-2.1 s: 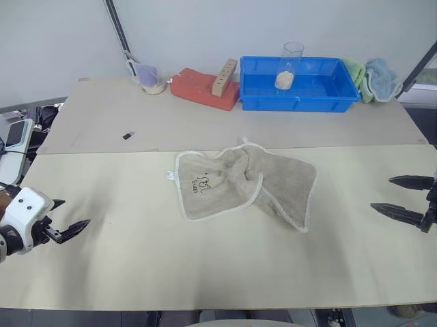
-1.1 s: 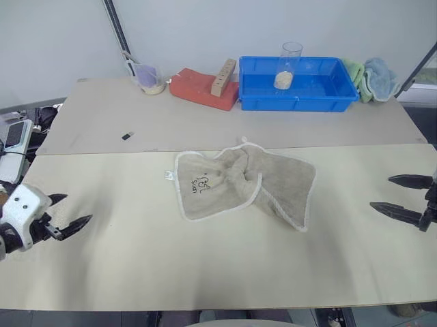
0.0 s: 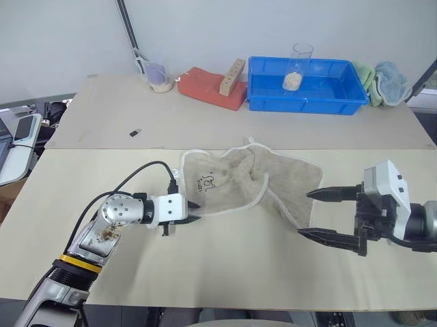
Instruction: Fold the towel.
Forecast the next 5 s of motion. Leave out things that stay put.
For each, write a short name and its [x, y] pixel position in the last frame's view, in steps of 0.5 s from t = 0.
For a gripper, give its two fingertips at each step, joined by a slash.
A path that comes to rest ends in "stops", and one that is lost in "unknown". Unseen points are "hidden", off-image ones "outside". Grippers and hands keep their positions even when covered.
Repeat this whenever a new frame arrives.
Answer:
beige towel with white trim: [249, 183] [249, 183] [243, 184] [235, 179] [226, 154] [218, 165] [216, 196] [215, 189] stops
left gripper: [201, 206]/[201, 217] [196, 212]/[198, 216] [174, 207]/[176, 212] [152, 188]/[154, 192] [133, 147]/[133, 149] [118, 183]/[118, 185] [122, 215]/[124, 218] [127, 188]/[129, 190] [134, 175]/[139, 183] [149, 161]/[159, 186] [180, 175]/[185, 207]
right gripper: [306, 195]/[298, 231] [302, 201]/[290, 228] [312, 208]/[301, 224] [326, 193]/[319, 197] [328, 145]/[327, 147] [320, 175]/[318, 178] [313, 205]/[310, 209] [309, 180]/[304, 185] [311, 166]/[302, 176] [326, 162]/[306, 179] [317, 181]/[296, 183]

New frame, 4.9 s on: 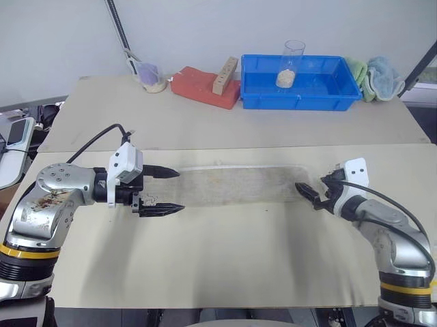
beige towel with white trim: [214, 187] [214, 187] [203, 185] [197, 185] [197, 185] [199, 185] [201, 185] [205, 185] [213, 182] [229, 180] [233, 181]
left gripper: [180, 174]/[185, 207] [178, 176]/[183, 208] [158, 175]/[168, 204] [142, 170]/[158, 194] [126, 166]/[151, 176] [140, 196]/[153, 182] [131, 199]/[140, 187] [144, 195]/[149, 187] [169, 178]/[171, 174] [237, 167]/[240, 165] [253, 164]/[263, 173]
right gripper: [320, 178]/[295, 183] [306, 189]/[300, 184] [256, 182]/[252, 180] [232, 177]/[224, 181] [237, 160]/[221, 181] [238, 174]/[232, 204] [237, 166]/[233, 199] [240, 164]/[236, 197] [255, 160]/[249, 192] [293, 175]/[286, 205] [297, 175]/[287, 204]

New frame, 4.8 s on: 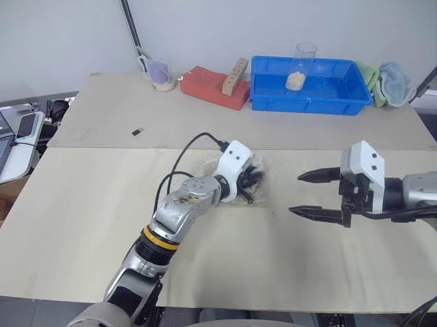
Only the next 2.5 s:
beige towel with white trim: [233, 181] [233, 181] [233, 181] [233, 181] [273, 160] [300, 150]
left gripper: [259, 174]/[263, 173] [243, 149]/[263, 172] [182, 162]/[190, 196] [175, 166]/[181, 202] [183, 157]/[189, 196] [181, 154]/[189, 189]
right gripper: [297, 178]/[288, 208] [298, 170]/[286, 198] [264, 151]/[244, 169] [259, 171]/[245, 177] [300, 154]/[287, 159] [333, 136]/[314, 144]

